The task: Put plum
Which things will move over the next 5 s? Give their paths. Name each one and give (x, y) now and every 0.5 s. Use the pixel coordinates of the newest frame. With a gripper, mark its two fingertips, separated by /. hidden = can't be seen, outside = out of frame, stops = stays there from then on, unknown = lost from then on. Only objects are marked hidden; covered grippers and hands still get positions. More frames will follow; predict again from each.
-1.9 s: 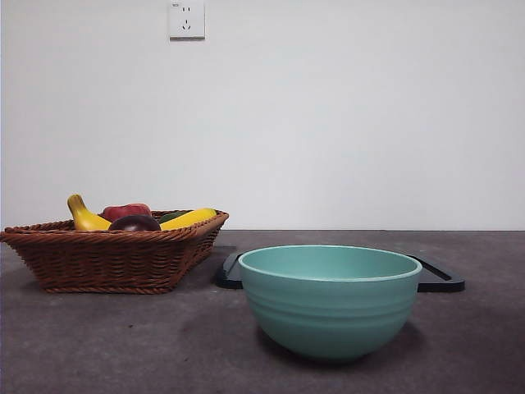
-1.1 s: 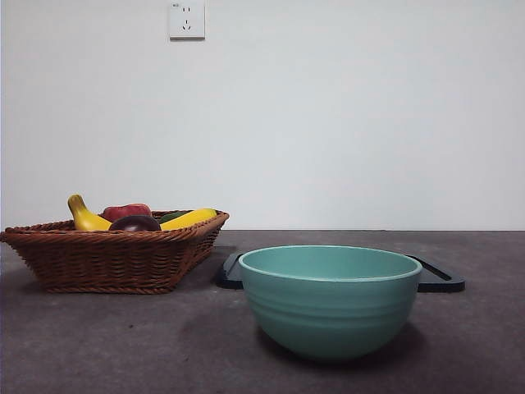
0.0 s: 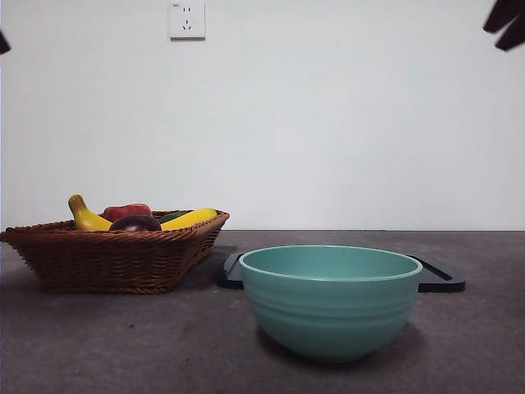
dark purple plum: (135, 240) (135, 240) (135, 240) (135, 240) (139, 226) (159, 142) (242, 151) (311, 240) (321, 283) (327, 285) (328, 285)
left gripper: (3, 53)/(9, 48) (37, 25)/(71, 2) (65, 111)/(118, 93) (95, 201)/(157, 190) (112, 227)/(168, 224) (132, 144)/(188, 134) (213, 152)/(275, 141) (289, 240)/(351, 239) (301, 281)/(361, 287) (302, 247)/(367, 249) (233, 73)/(278, 49)
right gripper: (486, 30)/(500, 48) (468, 4)/(513, 69) stops

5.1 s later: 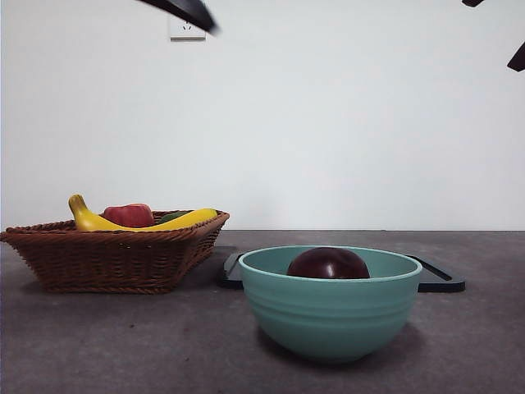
dark purple plum: (328, 285) (328, 285) (328, 285) (328, 285) (328, 285) (334, 283) (323, 202) (324, 215) (329, 230) (331, 238) (331, 240)
teal bowl: (330, 301) (330, 301) (330, 301) (330, 301) (330, 301) (336, 300) (322, 214) (323, 224) (326, 237) (330, 246) (329, 249)
left gripper: (215, 30)/(254, 0) (51, 40)/(77, 0) (11, 52)/(33, 0) stops
right gripper: (467, 4)/(512, 68) (467, 4)/(512, 68) (453, 47)/(500, 105) (405, 165)/(461, 202) (375, 259)/(413, 266) (380, 272)/(392, 270) (365, 195)/(375, 197) (362, 208)/(369, 210) (362, 224)/(369, 224) (365, 231)/(371, 232) (360, 227)/(380, 230)

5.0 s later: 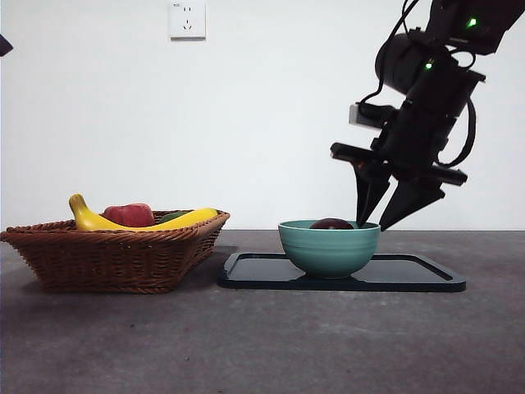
dark purple plum: (331, 240) (331, 240) (331, 240) (331, 240) (331, 240) (331, 240) (331, 240) (331, 240) (331, 240) (317, 206) (236, 49)
left gripper: (11, 50)/(33, 0) (11, 50)/(33, 0) (14, 47)/(37, 0) (22, 44)/(46, 0) (87, 57)/(119, 12) (225, 96)/(270, 57) (296, 176)/(340, 162) (314, 228)/(357, 223) (317, 238)/(359, 238) (304, 205)/(340, 202) (219, 48)/(259, 39)
right gripper: (359, 227)/(381, 230) (408, 70)/(431, 78) (472, 50)/(496, 69) (502, 50)/(523, 73) stops

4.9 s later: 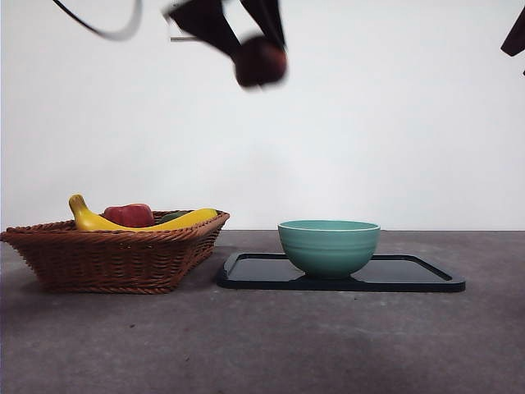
dark purple plum: (260, 62) (142, 6) (122, 160) (124, 221) (126, 238) stops
teal bowl: (329, 249) (329, 249) (329, 249) (329, 249) (329, 249) (329, 249) (329, 249) (329, 249) (329, 249) (329, 245) (330, 233)
left gripper: (244, 61)/(283, 49) (123, 3)/(165, 3) (105, 151)/(147, 151) (113, 213)/(149, 217) (108, 213)/(150, 208) (89, 133)/(132, 95) (52, 79)/(90, 19) (34, 66)/(68, 0) stops
right gripper: (504, 53)/(523, 76) (504, 53)/(523, 76) (504, 53)/(523, 76) (504, 53)/(523, 76) (504, 52)/(523, 75) (503, 51)/(523, 74) (503, 51)/(523, 74) (489, 50)/(515, 75) (410, 88)/(451, 114) (358, 167)/(389, 180) (364, 206)/(377, 210)

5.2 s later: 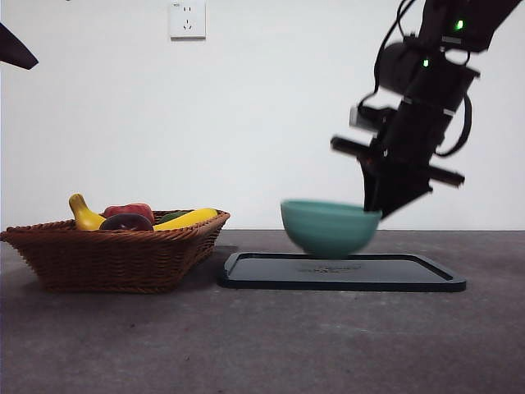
teal bowl: (331, 229) (354, 54) (350, 103) (329, 255) (323, 296) stops
left gripper: (34, 66)/(68, 0) (34, 66)/(68, 0) (32, 67)/(66, 0) (30, 69)/(65, 1) (30, 69)/(65, 1) (30, 69)/(65, 1) (30, 69)/(65, 1) (30, 69)/(65, 1) (39, 53)/(58, 19) outside outside
right gripper: (367, 220)/(373, 222) (398, 46)/(410, 52) (396, 85)/(417, 91) (374, 235)/(388, 235) (366, 271)/(378, 269) (357, 224)/(392, 227) (405, 65)/(444, 93) (461, 3)/(493, 49) (468, 10)/(486, 35) (468, 16)/(477, 25) (468, 16)/(477, 25)

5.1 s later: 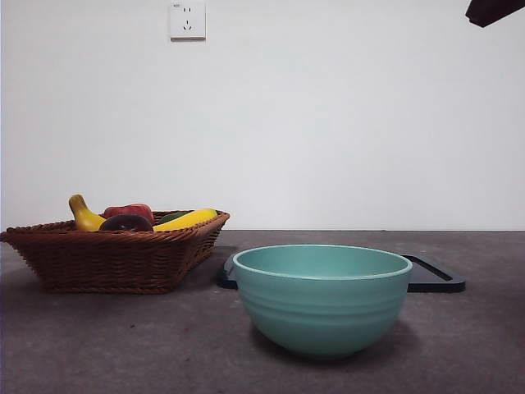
right gripper: (468, 16)/(477, 25) (468, 16)/(477, 25) (468, 16)/(477, 25) (468, 16)/(477, 25) (468, 16)/(477, 25) (468, 16)/(477, 25) (468, 16)/(477, 25) (472, 20)/(481, 29) (523, 28)/(523, 36) outside outside

